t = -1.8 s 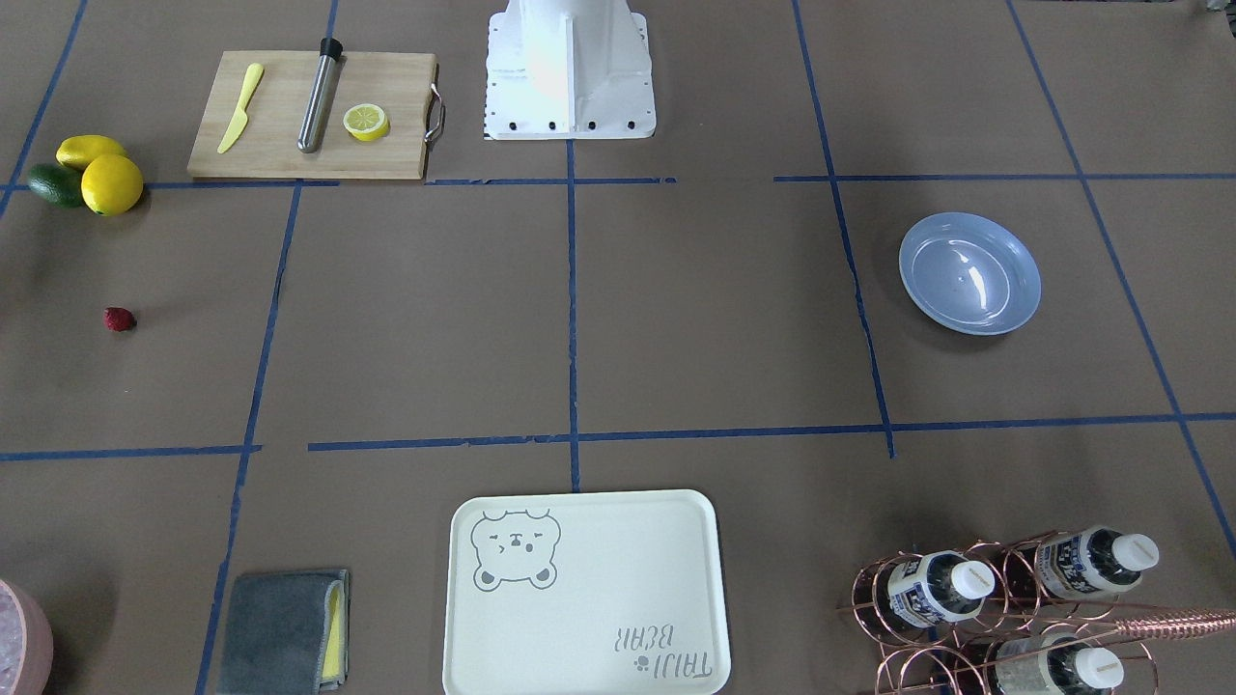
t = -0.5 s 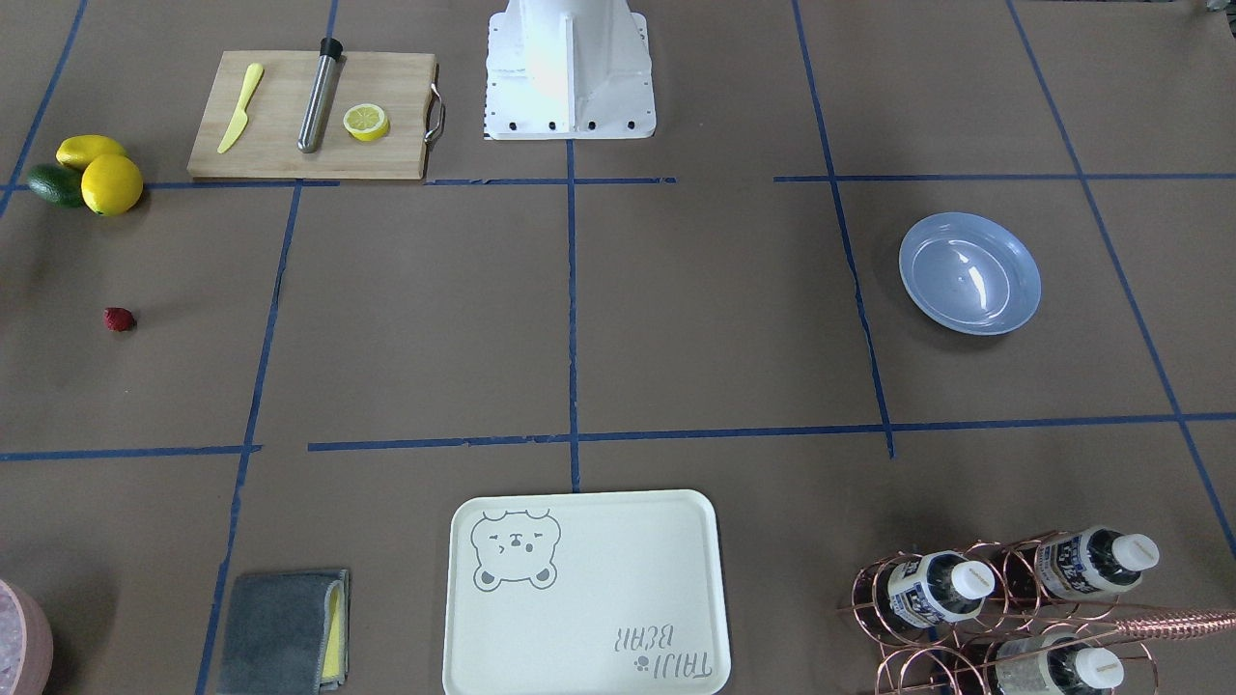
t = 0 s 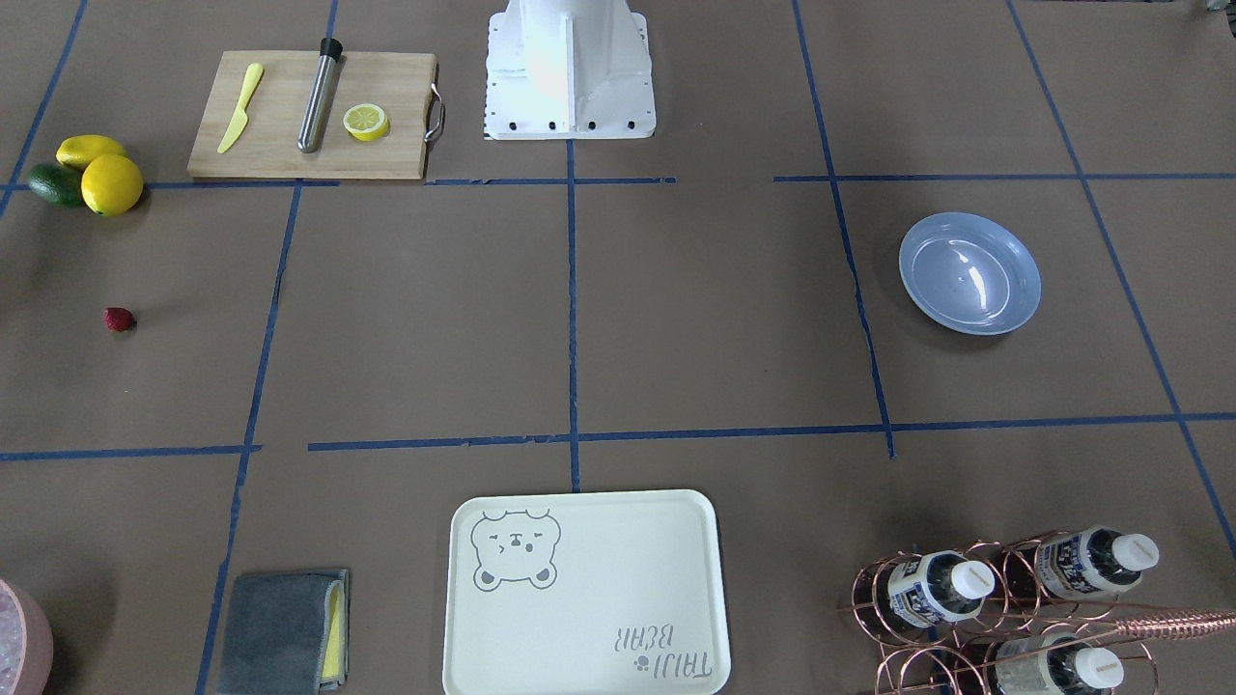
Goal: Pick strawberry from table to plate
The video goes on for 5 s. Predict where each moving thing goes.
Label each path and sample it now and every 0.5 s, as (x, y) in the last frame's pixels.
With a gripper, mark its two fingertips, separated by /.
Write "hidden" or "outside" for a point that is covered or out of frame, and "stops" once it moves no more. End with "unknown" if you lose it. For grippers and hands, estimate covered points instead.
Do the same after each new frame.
light blue plate: (970, 272) (970, 272) (970, 272) (970, 272) (971, 272) (951, 278) (881, 287) (718, 281) (601, 283) (570, 294) (567, 296)
robot's left gripper: outside (1207, 268)/(1143, 240) (1116, 293)/(1058, 271) (1078, 300)/(1024, 278) (1047, 297)/(1010, 281) (1023, 290)/(1017, 288) (961, 293)/(958, 292) (793, 285)/(790, 284) (652, 275)/(648, 275) (635, 284)/(632, 284) (632, 284)/(629, 283)

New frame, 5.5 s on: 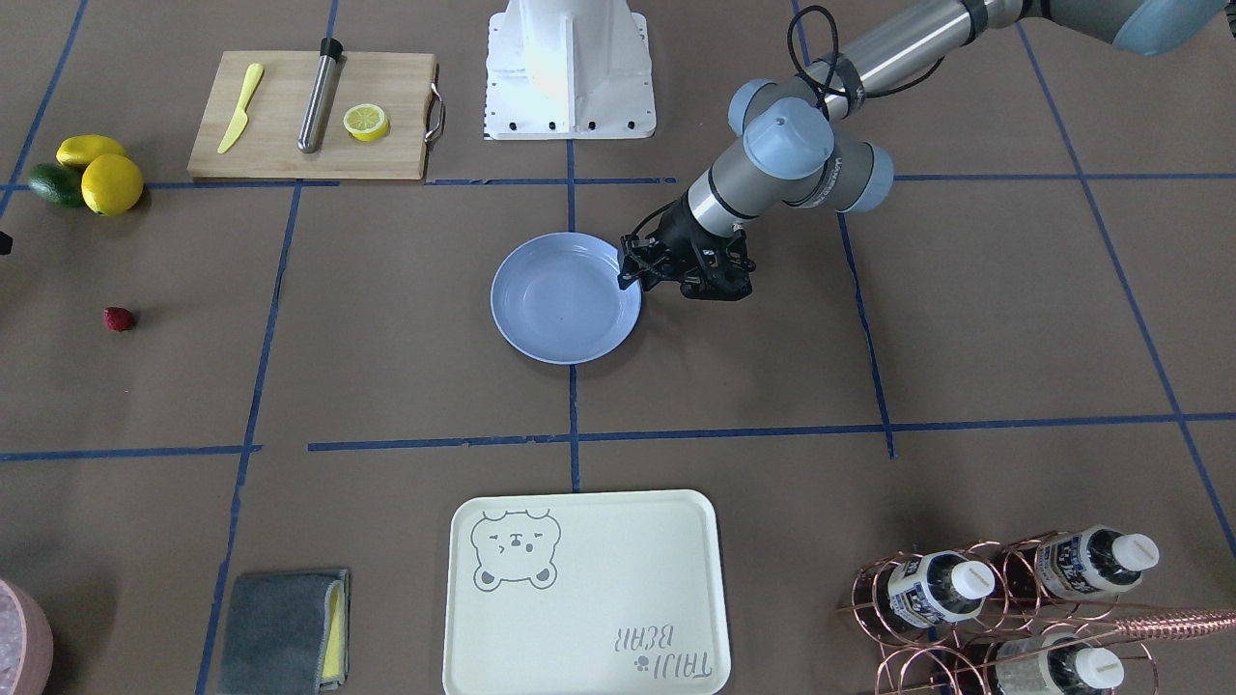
red strawberry: (120, 319) (120, 319) (120, 319) (120, 319) (125, 315) (162, 305) (385, 286) (461, 288) (520, 292) (570, 296) (570, 296)
robot's left gripper: (640, 285)/(620, 284) (640, 284)/(618, 283) (641, 284)/(618, 283) (642, 284)/(618, 283) (642, 284)/(618, 282) (665, 282)/(640, 279) (794, 287)/(768, 279) (992, 276)/(961, 266) (1046, 268)/(1010, 256) stops
robot's right gripper: (7, 249)/outside (77, 275)/(1, 283) (151, 310)/(82, 315) (151, 324)/(86, 327) (138, 325)/(101, 327) (175, 312)/(149, 315) (400, 295)/(377, 296) (582, 302)/(559, 300) (591, 302)/(569, 300) (583, 304)/(562, 302) (581, 307)/(559, 305)

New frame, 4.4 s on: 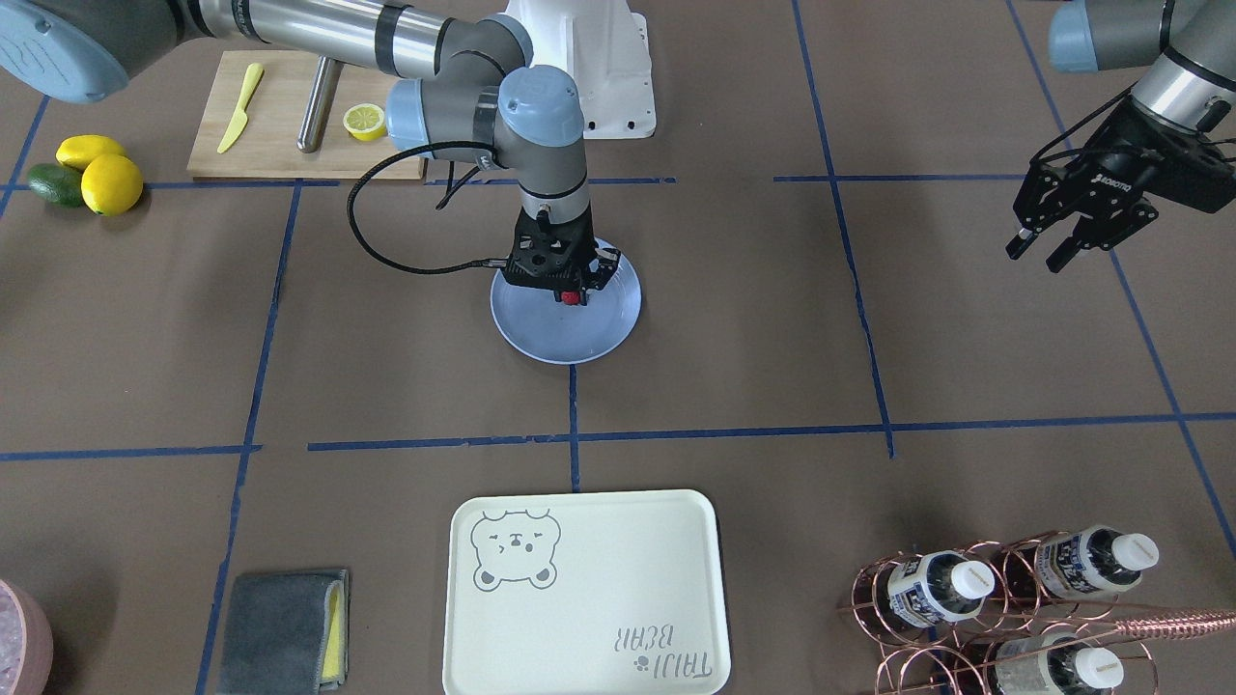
robot's left gripper: (1048, 269)/(1010, 257) (1047, 272)/(1009, 259) (1047, 273)/(1009, 260) (1057, 271)/(1019, 258) (1146, 270)/(1105, 256) outside outside outside outside outside outside
robot's right gripper: (584, 304)/(562, 301) (581, 307)/(559, 304) (594, 307)/(543, 300) (542, 276)/(475, 271) (338, 255)/(262, 257) (79, 250)/outside outside outside outside outside outside

